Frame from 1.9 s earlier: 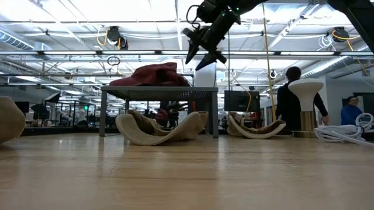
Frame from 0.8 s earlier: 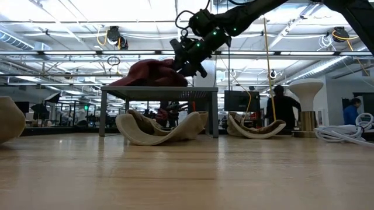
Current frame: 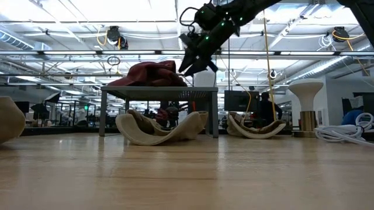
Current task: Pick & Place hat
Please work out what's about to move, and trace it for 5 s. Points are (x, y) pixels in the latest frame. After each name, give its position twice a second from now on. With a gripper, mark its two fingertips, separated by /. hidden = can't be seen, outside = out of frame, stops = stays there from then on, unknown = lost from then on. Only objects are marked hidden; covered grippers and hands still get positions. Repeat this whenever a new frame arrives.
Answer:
maroon baseball cap: (151, 75) (151, 75) (147, 76) (141, 77) stops
robot's left gripper: outside (157, 23)/(163, 16) (159, 59)/(166, 56) (143, 75)/(152, 75) (147, 64)/(156, 63) (148, 51)/(158, 42) (135, 39)/(149, 19) (105, 44)/(127, 32) (101, 61)/(127, 52) (109, 94)/(137, 83) (116, 119)/(142, 105)
robot's right gripper: (180, 70)/(184, 74) (190, 37)/(194, 43) (191, 13)/(194, 21) (187, 4)/(189, 13) (187, 4)/(189, 12) (188, 6)/(191, 15) outside/(196, 8) outside outside outside outside

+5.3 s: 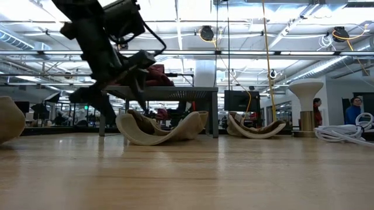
beige baseball cap: (162, 129) (161, 129) (162, 123) (167, 83) (159, 25) (136, 1) hidden hidden hidden hidden hidden
robot's left gripper: (121, 125)/(147, 111) (122, 134)/(136, 126) (120, 128)/(121, 128) (125, 81)/(125, 80) (129, 24)/(129, 24) (124, 3)/(124, 3) outside outside outside outside outside

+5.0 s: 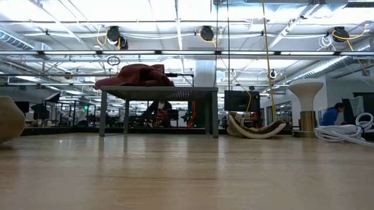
beige baseball cap: hidden hidden hidden hidden hidden hidden hidden (195, 2) (184, 4) (153, 7) (157, 13)

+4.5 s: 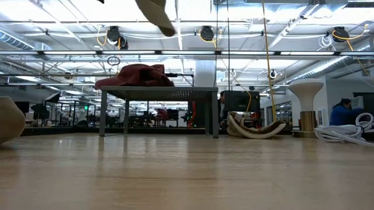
beige baseball cap: (153, 7) (157, 13) (164, 22) (173, 35) (182, 49) (183, 61) (180, 68) (179, 70) stops
robot's left gripper: outside outside outside (184, 10)/(184, 10) (190, 18)/(190, 17) (194, 43)/(194, 42) (183, 55)/(184, 55) (179, 61)/(179, 61) (176, 62)/(177, 62) (172, 62)/(177, 61) (166, 54)/(171, 53)

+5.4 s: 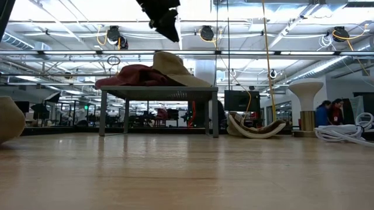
robot's left gripper: (176, 41)/(179, 42) (174, 67)/(176, 68) (173, 73)/(176, 74) (172, 51)/(178, 49) (171, 12)/outside outside outside outside outside outside outside
robot's right gripper: outside outside outside outside outside outside/(248, 1) (244, 32)/(257, 36) (255, 54)/(269, 54) (272, 91)/(286, 95) (279, 115)/(292, 120) (270, 120)/(281, 125)

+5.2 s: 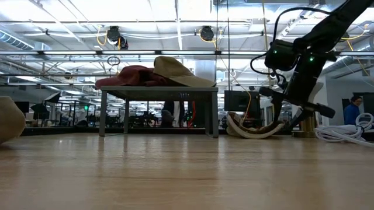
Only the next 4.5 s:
beige baseball cap: (254, 127) (252, 127) (249, 128) (258, 124) (264, 118) (261, 100) (245, 44) (234, 18) (226, 6) (210, 1)
robot's right gripper: (272, 126)/(284, 131) (267, 130)/(278, 135) (270, 126)/(271, 126) (285, 114)/(285, 114) (304, 109)/(305, 109) (299, 83)/(299, 83) (277, 34)/(277, 34) (258, 5)/(258, 5) outside outside

